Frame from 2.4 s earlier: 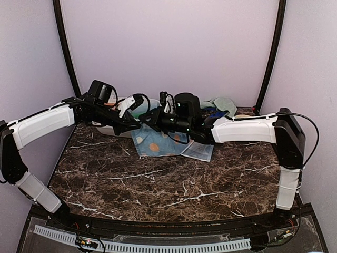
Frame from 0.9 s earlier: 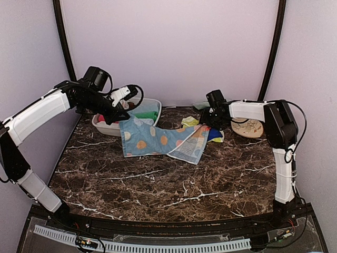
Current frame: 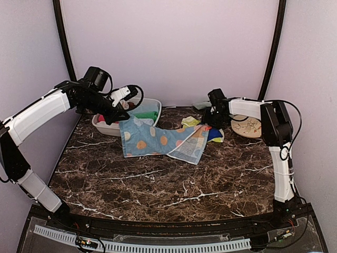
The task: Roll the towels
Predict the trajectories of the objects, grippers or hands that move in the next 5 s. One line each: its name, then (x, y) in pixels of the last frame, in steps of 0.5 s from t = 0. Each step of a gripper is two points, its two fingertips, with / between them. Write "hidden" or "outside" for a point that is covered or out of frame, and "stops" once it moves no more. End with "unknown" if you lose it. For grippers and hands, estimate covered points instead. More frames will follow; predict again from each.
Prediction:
blue polka-dot towel: (163, 141) (163, 141) (158, 137) (144, 153) (139, 160) (136, 157) (146, 132) (146, 171) (145, 179) stops
robot's left gripper: (128, 117)/(128, 118) (128, 118)/(128, 118) (123, 99)/(123, 99) (114, 133)/(115, 133) (102, 137)/(102, 137) (105, 128)/(105, 129) (121, 85)/(121, 86) (118, 130)/(118, 130) (110, 140)/(110, 140) (108, 141)/(109, 142) (102, 137)/(102, 137)
robot's right gripper: (203, 123)/(212, 126) (205, 128)/(206, 128) (213, 104)/(213, 104) (203, 181)/(211, 180) (178, 143)/(186, 143) (172, 177)/(175, 176) (185, 149)/(185, 149) (179, 196)/(191, 191) (178, 165)/(188, 164) (174, 169)/(181, 167) (183, 158)/(183, 158)

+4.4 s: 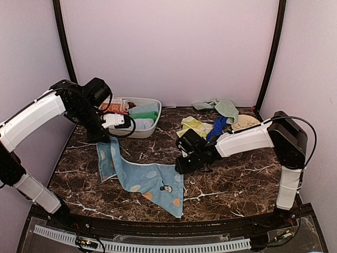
blue polka-dot towel: (145, 179) (144, 177) (146, 154) (145, 149) (143, 184) (140, 183) (138, 181) stops
robot's left gripper: (108, 141)/(108, 142) (106, 143)/(106, 144) (95, 125)/(96, 126) (82, 123)/(82, 123) (93, 158)/(93, 158) (98, 150)/(99, 153) (95, 147)/(98, 152) (98, 148)/(101, 153) (99, 147)/(103, 151) stops
robot's right gripper: (176, 169)/(184, 167) (178, 167)/(178, 167) (196, 135)/(196, 135) (223, 133)/(223, 133) (219, 140)/(219, 140) (192, 144)/(202, 142) (187, 167)/(195, 163) (188, 169)/(195, 166) (189, 170)/(194, 167) (186, 171)/(196, 167) (187, 173)/(189, 172)

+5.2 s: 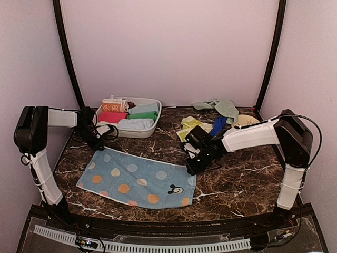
blue polka-dot towel: (138, 180) (140, 171) (143, 163) (144, 171) (149, 173) (148, 165) (147, 171) (147, 175) (147, 178) stops
robot's left gripper: (102, 149)/(102, 149) (97, 141)/(98, 142) (78, 125)/(78, 125) (77, 140)/(77, 141) (96, 148)/(96, 149) (98, 140)/(99, 141) (95, 150)/(95, 150) (93, 158)/(93, 158) (88, 169)/(90, 174) (83, 167)/(88, 185) (86, 160)/(89, 173)
robot's right gripper: (190, 171)/(190, 171) (188, 155)/(188, 155) (202, 151)/(202, 151) (209, 150)/(210, 150) (197, 145)/(197, 145) (197, 141)/(197, 141) (199, 159)/(199, 159) (201, 169)/(201, 169) (205, 186)/(213, 181) (204, 189)/(215, 183) (205, 174)/(213, 172)

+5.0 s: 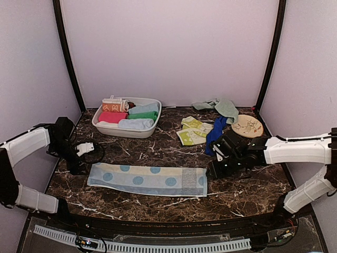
blue polka-dot towel: (148, 180) (148, 180) (148, 179) (147, 179) (147, 179) (148, 178) (148, 176) (149, 171) (147, 171) (146, 170) (146, 169)
robot's left gripper: (85, 161)/(88, 174) (89, 162)/(93, 169) (91, 160)/(96, 165) (95, 164)/(96, 165) (96, 164)/(96, 164) (96, 164)/(96, 164) (95, 161)/(96, 162) (95, 158)/(96, 158) (96, 158)/(96, 158) (90, 153)/(97, 158) (102, 163)/(106, 169)
robot's right gripper: (206, 175)/(215, 173) (197, 174)/(207, 172) (198, 171)/(205, 170) (201, 168)/(201, 168) (203, 168)/(208, 168) (202, 171)/(202, 171) (204, 164)/(204, 164) (205, 161)/(205, 161) (202, 163)/(202, 163) (204, 155)/(211, 157) (194, 168)/(203, 167)

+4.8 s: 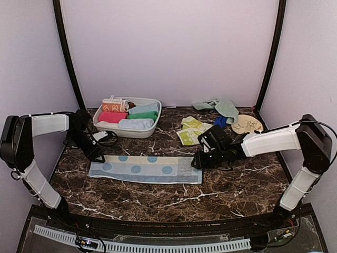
blue polka-dot towel: (145, 169) (146, 167) (146, 165) (146, 165) (146, 164) (146, 164) (146, 164) (147, 165) (148, 164) stops
robot's left gripper: (99, 155)/(104, 161) (102, 163)/(105, 170) (100, 172)/(102, 180) (100, 170)/(102, 178) (97, 164)/(100, 175) (104, 155)/(107, 162) (118, 151)/(121, 157) (137, 153)/(140, 158) (131, 146)/(135, 153) (112, 153)/(116, 161) (105, 155)/(108, 163)
robot's right gripper: (192, 164)/(201, 163) (196, 170)/(200, 170) (195, 156)/(195, 156) (197, 158)/(197, 158) (200, 162)/(200, 162) (201, 156)/(208, 157) (195, 172)/(195, 172) (197, 174)/(197, 174) (197, 176)/(197, 176) (192, 160)/(194, 160) (189, 160)/(191, 161)

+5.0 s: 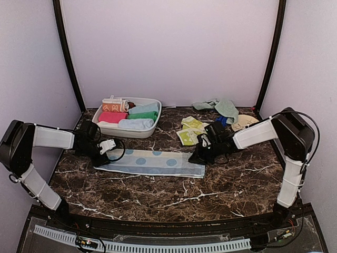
blue polka-dot towel: (150, 163) (149, 163) (148, 163) (146, 164) (154, 170) (164, 171) (162, 171) (156, 171) stops
robot's left gripper: (105, 156)/(108, 163) (104, 156)/(107, 165) (98, 157)/(102, 164) (98, 156)/(101, 163) (108, 167)/(109, 177) (95, 135)/(104, 151) (95, 148)/(104, 161) (95, 150)/(104, 160) (95, 151)/(104, 162) (96, 152)/(104, 162) (118, 147)/(124, 158)
robot's right gripper: (190, 161)/(191, 161) (197, 152)/(207, 155) (194, 158)/(204, 159) (191, 165)/(193, 165) (217, 164)/(217, 164) (215, 155)/(215, 155) (170, 155)/(170, 155) (146, 158)/(146, 158) (138, 164)/(142, 164) (132, 164)/(138, 166) (156, 149)/(160, 151)

